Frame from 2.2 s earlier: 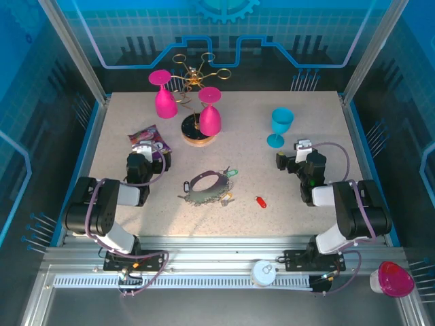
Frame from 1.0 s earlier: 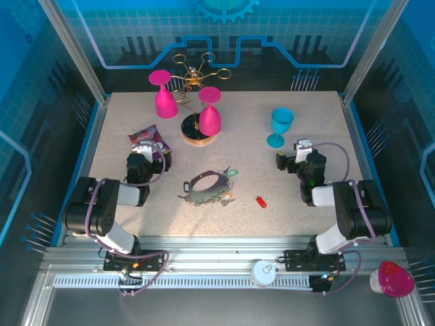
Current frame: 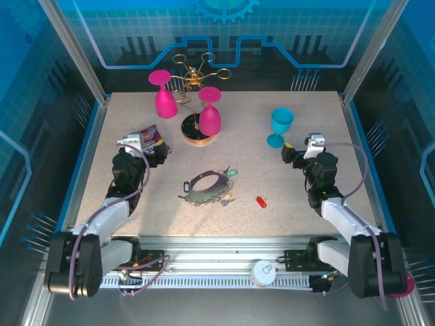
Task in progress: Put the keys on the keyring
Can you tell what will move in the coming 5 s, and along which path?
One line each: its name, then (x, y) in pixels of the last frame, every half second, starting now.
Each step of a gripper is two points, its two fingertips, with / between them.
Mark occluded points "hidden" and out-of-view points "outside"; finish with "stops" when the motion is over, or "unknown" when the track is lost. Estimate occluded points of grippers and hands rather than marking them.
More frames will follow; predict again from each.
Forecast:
robot's left gripper: (137, 142)/(161, 141) (166, 173)/(186, 169) (187, 199)/(205, 195) (200, 199)/(208, 193) (201, 204)/(209, 199) (202, 204)/(209, 199) (203, 204)/(207, 200) stops
robot's right gripper: (288, 143)/(309, 142) (272, 165)/(287, 168) (271, 176)/(285, 179) (273, 175)/(287, 179) stops

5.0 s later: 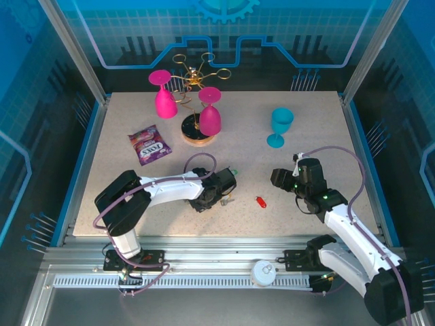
large metal keyring with tagged keys: (209, 187) (209, 187) (209, 187) (208, 188) (207, 188) (207, 188) (208, 188) (206, 185) (200, 185) (196, 186) (196, 186)
robot's left gripper: (201, 204)/(205, 202) (200, 205)/(206, 202) (203, 203)/(204, 202) (197, 204)/(197, 204) (195, 204)/(202, 201) (195, 204)/(200, 201) (196, 205)/(202, 201) (201, 200)/(206, 197) (200, 198)/(200, 198) (194, 197)/(194, 197) (198, 196)/(198, 196)
robot's right gripper: (275, 173)/(288, 176) (275, 173)/(288, 176) (275, 173)/(289, 176) (276, 174)/(289, 178) (276, 174)/(290, 177) (277, 174)/(290, 177) (277, 174)/(290, 177) (277, 174)/(290, 177) (277, 174)/(290, 177) (277, 174)/(290, 177) (252, 182)/(263, 178)

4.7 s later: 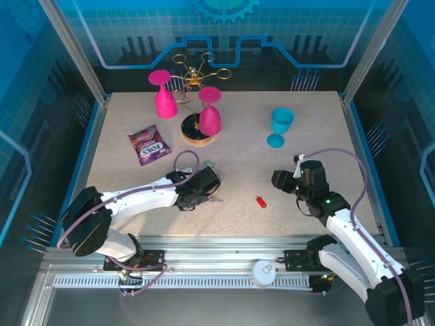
large metal keyring with tagged keys: (196, 186) (196, 186) (196, 186) (196, 186) (196, 186) (196, 186) (201, 179) (210, 179) (213, 181) (219, 185) (217, 187)
robot's left gripper: (193, 197)/(193, 197) (198, 195)/(199, 195) (193, 201)/(198, 198) (199, 199)/(203, 196) (200, 199)/(202, 197) (200, 199)/(200, 199) (208, 182)/(208, 182) (217, 171)/(217, 170) (218, 174)/(218, 174) stops
robot's right gripper: (275, 174)/(286, 176) (242, 189)/(251, 181) (242, 186)/(252, 180) (245, 186)/(255, 180) (245, 186)/(255, 179) (246, 186)/(256, 179) (246, 185)/(257, 177) (239, 180)/(243, 172) (224, 188)/(227, 180) (222, 184)/(226, 177) (224, 179)/(224, 179)

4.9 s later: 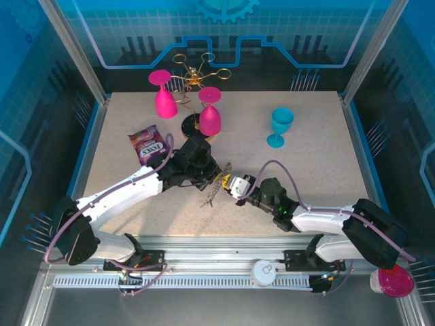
large metal keyring with tagged keys: (217, 185) (217, 194) (222, 190) (226, 186) (227, 189) (227, 190) (226, 189) (227, 190) (226, 193) (225, 197) (225, 199)
robot's left gripper: (219, 174)/(219, 174) (206, 175)/(218, 162) (188, 158)/(207, 166) (208, 154)/(214, 164) (222, 163)/(224, 169) (224, 171)/(225, 175) (224, 174)/(224, 178) (223, 175)/(224, 180) (223, 178)/(223, 178) (219, 182)/(219, 182) (218, 182)/(218, 183)
robot's right gripper: (223, 180)/(224, 178) (224, 182)/(224, 181) (231, 173)/(231, 173) (231, 172)/(231, 171) (229, 176)/(229, 175) (228, 178)/(228, 178) (228, 178)/(228, 178) (227, 178)/(227, 177) (226, 178)/(226, 176) (233, 175)/(234, 169) (225, 186)/(225, 180)

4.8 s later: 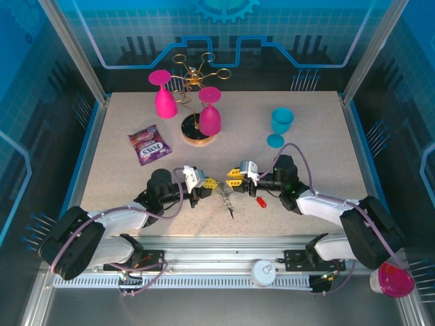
large metal keyring with tagged keys: (225, 199) (224, 199) (224, 199) (223, 199) (221, 196) (232, 198) (241, 199) stops
robot's left gripper: (217, 184)/(217, 185) (218, 183)/(218, 183) (218, 183)/(218, 183) (218, 183)/(218, 184) (217, 179)/(218, 182) (215, 183)/(215, 183) (207, 168)/(213, 173) (216, 171)/(229, 170) (223, 179)/(233, 175) (224, 178)/(233, 176) (223, 181)/(229, 179)
robot's right gripper: (227, 182)/(228, 176) (223, 185)/(223, 181) (222, 185)/(222, 181) (222, 184)/(222, 183) (221, 183)/(221, 182) (221, 185)/(221, 184) (245, 175)/(247, 174) (256, 178)/(259, 178) (267, 176)/(270, 175) stops

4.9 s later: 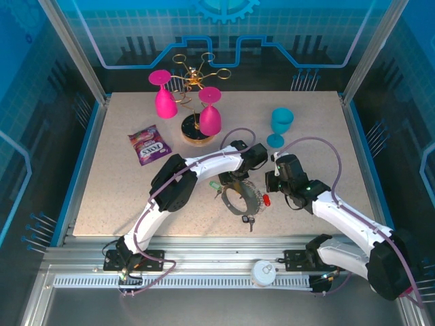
large metal keyring with tagged keys: (241, 199) (237, 191) (232, 183) (233, 180) (233, 185) (232, 188) (232, 190) stops
robot's left gripper: (223, 180)/(230, 179) (223, 179)/(224, 179) (225, 158)/(225, 158) (234, 165)/(234, 165) (232, 171)/(232, 171) (233, 174)/(233, 174) (233, 176)/(233, 176) stops
robot's right gripper: (268, 175)/(270, 175) (269, 175)/(270, 175) (269, 170)/(270, 170) (268, 160)/(269, 160) (247, 167)/(248, 166) (237, 181)/(238, 178) (235, 182)/(235, 178) (234, 180)/(235, 176) (234, 179)/(234, 179) (234, 181)/(234, 180) (233, 182)/(234, 176)

